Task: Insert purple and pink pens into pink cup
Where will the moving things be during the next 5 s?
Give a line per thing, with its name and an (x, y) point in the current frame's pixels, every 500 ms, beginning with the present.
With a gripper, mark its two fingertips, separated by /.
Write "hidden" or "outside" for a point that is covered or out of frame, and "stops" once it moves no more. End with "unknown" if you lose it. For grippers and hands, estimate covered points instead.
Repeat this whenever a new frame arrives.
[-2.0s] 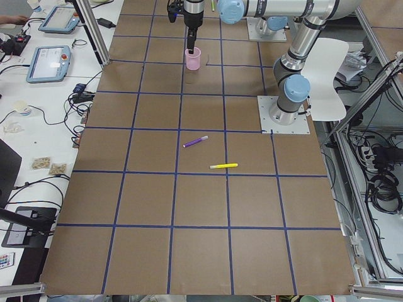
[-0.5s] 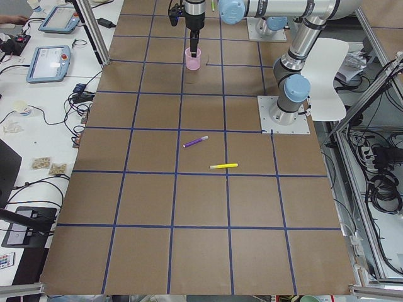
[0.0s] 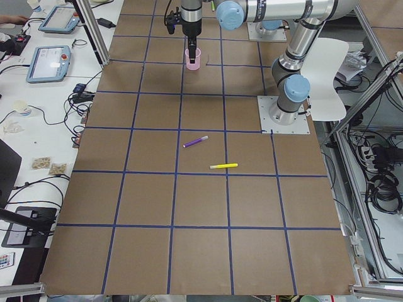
purple pen: (195, 142) (195, 142) (195, 142) (195, 142) (195, 142) (195, 141) (195, 141) (195, 140) (193, 138) (190, 135) (190, 135)
robot's left gripper: (193, 62)/(194, 49) (192, 89)/(187, 74) (190, 124)/(183, 109) (187, 140)/(179, 126) (188, 147)/(180, 134) (188, 149)/(182, 137) (188, 148)/(183, 140) (187, 146)/(186, 143) (182, 143)/(181, 140) (179, 141)/(178, 138) (180, 141)/(178, 138)
robot's right gripper: outside outside outside outside (195, 4)/(185, 4) (196, 8)/(187, 7) (195, 8)/(189, 8) (193, 9)/(191, 9) (192, 5)/(190, 5) outside outside

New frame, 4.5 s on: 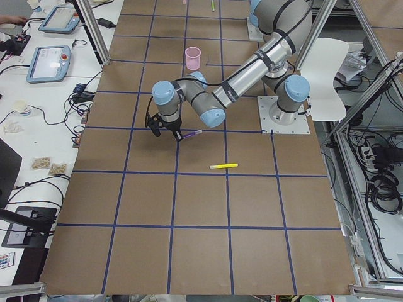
purple pen: (190, 135) (190, 135) (190, 135) (190, 135) (190, 134) (189, 131) (180, 112) (172, 90) (175, 74) (179, 58) (183, 50)
pink pen: hidden hidden hidden (193, 39) (193, 45) (192, 55) hidden hidden hidden hidden (192, 57)
robot's left gripper: (179, 141)/(178, 138) (180, 141)/(178, 138) (180, 141)/(178, 138) (179, 141)/(178, 138) (179, 140)/(178, 138) (178, 137)/(176, 135) (167, 118)/(166, 116) (160, 86)/(159, 84) (161, 64)/(160, 62) (169, 54)/(168, 52) (176, 53)/(175, 51)
robot's right gripper: outside outside (192, 18)/(189, 18) (196, 34)/(194, 34) (197, 39)/(194, 39) (198, 39)/(189, 38) (191, 16)/(177, 11) outside outside outside outside

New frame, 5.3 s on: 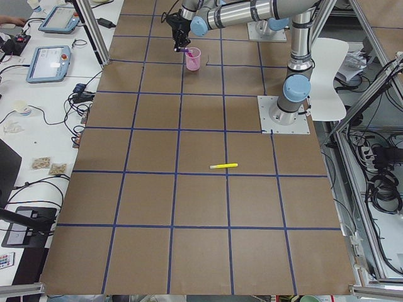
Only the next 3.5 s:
purple pen: (184, 50) (188, 53) (191, 56) stops
robot's left gripper: (178, 53)/(177, 51) (182, 53)/(180, 51) (186, 54)/(184, 52) (190, 53)/(182, 45) (181, 53)/(174, 42) (179, 54)/(177, 42) (186, 56)/(185, 44) (194, 56)/(194, 44)

